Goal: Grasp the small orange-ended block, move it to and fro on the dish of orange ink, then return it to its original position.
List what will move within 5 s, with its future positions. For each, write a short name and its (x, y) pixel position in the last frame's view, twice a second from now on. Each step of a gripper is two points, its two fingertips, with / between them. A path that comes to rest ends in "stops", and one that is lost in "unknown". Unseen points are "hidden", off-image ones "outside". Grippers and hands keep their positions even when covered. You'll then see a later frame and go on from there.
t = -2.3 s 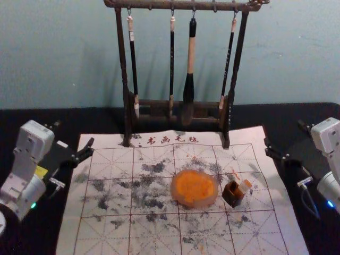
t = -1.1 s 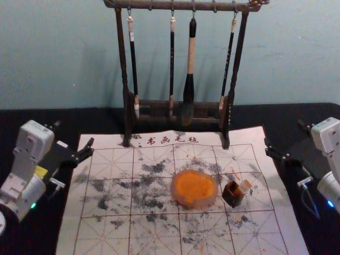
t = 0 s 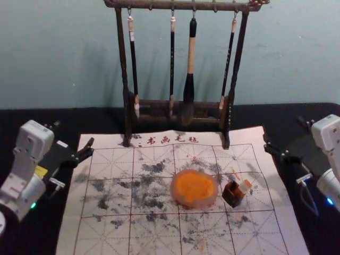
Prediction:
orange-ended ink block: (240, 190) (240, 190) (240, 190) (240, 190) (240, 190) (240, 190) (240, 190) (240, 191) (240, 191) (240, 189) (241, 182)
robot's right gripper: (266, 134)/(298, 117) (252, 154)/(281, 135) (239, 185)/(264, 164) (236, 194)/(260, 176) (235, 195)/(260, 178) (235, 195)/(260, 178) (239, 192)/(255, 180) (246, 188)/(251, 185) (248, 188)/(250, 186) (249, 186)/(251, 185) (250, 181)/(252, 180)

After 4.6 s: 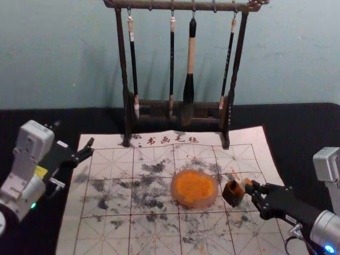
orange-ended ink block: (241, 188) (241, 181) (239, 159) (223, 156) (205, 171) (193, 178) (192, 180) (195, 177) (202, 176) (201, 181) (200, 185)
robot's right gripper: (249, 185)/(251, 184) (250, 179)/(252, 177) (250, 156)/(252, 154) (229, 150)/(231, 148) (209, 167)/(211, 164) (197, 174)/(198, 171) (197, 175)/(198, 172) (199, 173)/(201, 170) (207, 172)/(209, 169) (211, 178)/(213, 176) (207, 185)/(209, 182)

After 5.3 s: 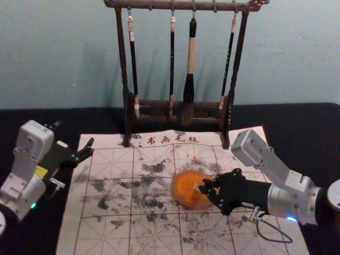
orange-ended ink block: (199, 188) (202, 185) (205, 182) (208, 178) (205, 184) (200, 184) (193, 181) (197, 174) (202, 177) (201, 182) (198, 182)
robot's right gripper: (202, 185)/(204, 183) (196, 182)/(197, 179) (201, 174)/(202, 171) (211, 174)/(213, 172) (212, 182)/(213, 179) (203, 184)/(204, 181) (197, 179)/(198, 176) (202, 170)/(203, 168) (207, 173)/(208, 171) (206, 180)/(208, 177) (200, 183)/(202, 181)

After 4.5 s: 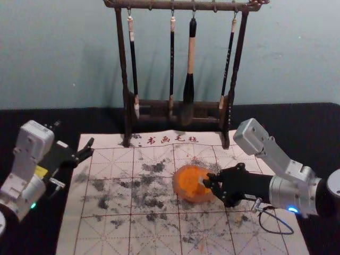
orange-ended ink block: (201, 182) (198, 182) (195, 181) (192, 180) (199, 181) (206, 181) (202, 188) (194, 191) (208, 179) (222, 166) (234, 168)
dish of orange ink: (196, 184) (195, 186) (195, 187) (194, 189) (194, 189) (194, 189) (194, 190) (192, 192) stops
robot's right gripper: (206, 180)/(208, 177) (200, 183)/(202, 181) (195, 183)/(196, 180) (197, 176)/(198, 173) (204, 172)/(206, 170) (210, 177)/(212, 175) (207, 185)/(209, 183) (199, 188)/(201, 185) (198, 175)/(200, 173) (220, 159)/(222, 157) (245, 162)/(247, 160)

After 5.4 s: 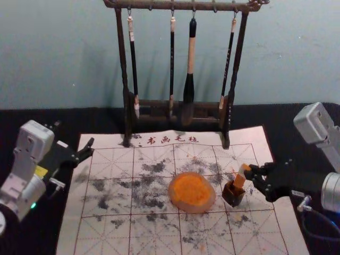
orange-ended ink block: (242, 176) (240, 182) (238, 188) stops
robot's right gripper: (248, 171)/(250, 169) (246, 177)/(248, 175) (242, 183)/(244, 181) (242, 186)/(244, 184) (242, 186)/(244, 184) (238, 188)/(245, 180) (233, 194)/(249, 174) (234, 164)/(259, 141) (280, 147)/(315, 135) (286, 163)/(321, 154) (285, 163)/(320, 153)

